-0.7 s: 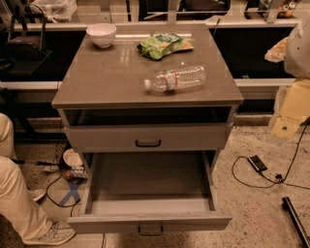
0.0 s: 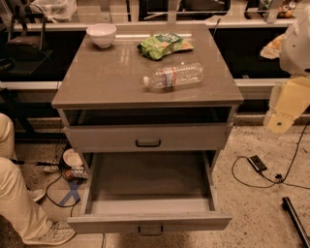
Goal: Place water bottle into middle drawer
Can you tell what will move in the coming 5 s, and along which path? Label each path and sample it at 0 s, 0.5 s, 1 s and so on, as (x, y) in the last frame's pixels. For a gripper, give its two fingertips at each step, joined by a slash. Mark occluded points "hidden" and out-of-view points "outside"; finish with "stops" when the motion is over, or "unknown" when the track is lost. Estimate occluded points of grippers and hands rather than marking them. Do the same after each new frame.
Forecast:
clear plastic water bottle: (175, 76) (176, 77) (176, 78) (176, 78) (174, 75) (175, 76) (177, 78) (178, 77) (199, 83) (216, 97) (216, 117)
robot gripper with yellow fingers: (271, 136)/(266, 121) (241, 121)/(239, 106) (211, 106)/(211, 92) (188, 96)/(190, 82) (180, 96)/(182, 81) (177, 97)/(179, 81) (175, 93)/(177, 79) (177, 89)/(178, 78) (195, 94)/(197, 84) (211, 107)/(212, 97) (209, 126)/(210, 116)

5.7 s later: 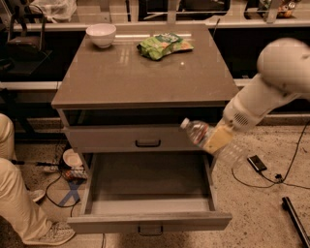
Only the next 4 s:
clear plastic water bottle: (215, 143) (199, 163) (187, 175) (179, 179) (171, 184) (167, 191) (165, 194) (171, 197) (177, 198)
robot gripper with yellow fingers: (206, 151)/(207, 141) (191, 170)/(191, 160) (179, 181)/(180, 171) (171, 184)/(171, 175) (164, 188)/(164, 180) (159, 195)/(159, 187) (157, 198)/(157, 190) (158, 197)/(157, 188) (155, 196)/(156, 184)

